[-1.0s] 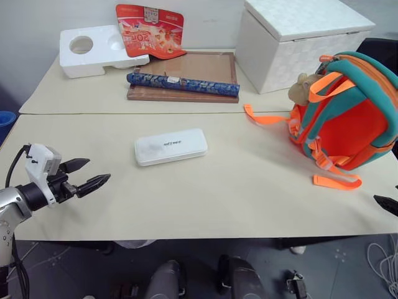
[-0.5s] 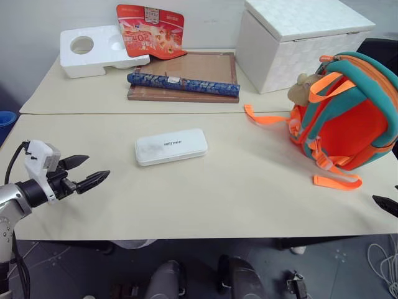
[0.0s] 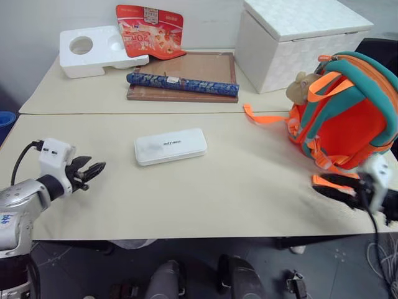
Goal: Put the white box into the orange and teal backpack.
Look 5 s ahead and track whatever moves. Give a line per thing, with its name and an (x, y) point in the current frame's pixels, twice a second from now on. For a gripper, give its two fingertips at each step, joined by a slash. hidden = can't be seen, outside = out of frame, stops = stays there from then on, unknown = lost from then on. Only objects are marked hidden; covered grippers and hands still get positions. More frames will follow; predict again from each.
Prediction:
white flat box: (171, 147) (171, 147) (172, 145) (175, 149) (177, 149) (176, 149) (178, 142) (185, 120) (192, 98) (189, 83) (181, 63)
orange and teal backpack: (346, 112) (346, 112) (343, 108) (341, 107) (342, 108) (339, 107) (337, 105) (339, 104) (341, 103) (341, 102) (332, 111)
tan plush keychain: (303, 88) (305, 88) (298, 86) (295, 86) (296, 86) (293, 86) (290, 85) (292, 84) (295, 83) (295, 79) (278, 91)
left gripper: (92, 158)/(106, 163) (110, 153)/(119, 154) (134, 151)/(139, 154) (136, 156)/(140, 156) (137, 155)/(144, 150) (152, 155)/(157, 148) (168, 150)/(173, 146) (172, 133)/(177, 128) (177, 115)/(182, 110) (175, 102)/(181, 96) (167, 85)/(172, 79)
right gripper: (312, 186)/(320, 176) (223, 143)/(228, 141) (207, 140)/(210, 138) (211, 146)/(214, 144) (212, 148)/(216, 145) (212, 147)/(215, 145) (218, 143)/(223, 141) (244, 129)/(261, 125) (271, 116)/(299, 109) (280, 108)/(310, 101) (282, 119)/(306, 120)

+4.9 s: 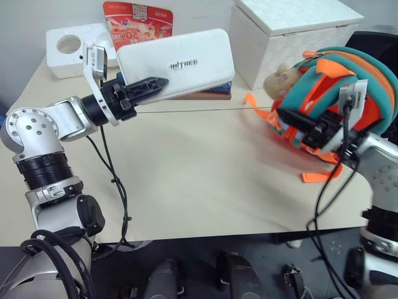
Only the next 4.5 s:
white flat box: (176, 67) (199, 49) (220, 76) (241, 104) (253, 120) hidden hidden hidden hidden hidden
orange and teal backpack: (335, 106) (320, 132) (323, 137) (326, 142) (327, 143) (322, 141) (324, 145) (323, 147) stops
tan plush keychain: (282, 83) (266, 126) (270, 133) (274, 140) (274, 141) (262, 131) (259, 116) (256, 110) (243, 113) (231, 115)
left gripper: (164, 87)/(169, 81) (180, 77)/(185, 70) (204, 95)/(206, 96) (229, 114)/(227, 122) (258, 121)/(253, 136) (254, 105)/(253, 135) (256, 97)/(258, 132) (245, 87)/(253, 117) (237, 94)/(241, 116) (228, 101)/(229, 115)
right gripper: (276, 110)/(302, 113) (305, 154)/(323, 150) (306, 161)/(323, 157) (307, 168)/(323, 163) (301, 171)/(318, 166) (288, 172)/(306, 167) (284, 172)/(302, 168) (283, 177)/(301, 173) (283, 180)/(300, 175) (282, 182)/(300, 178)

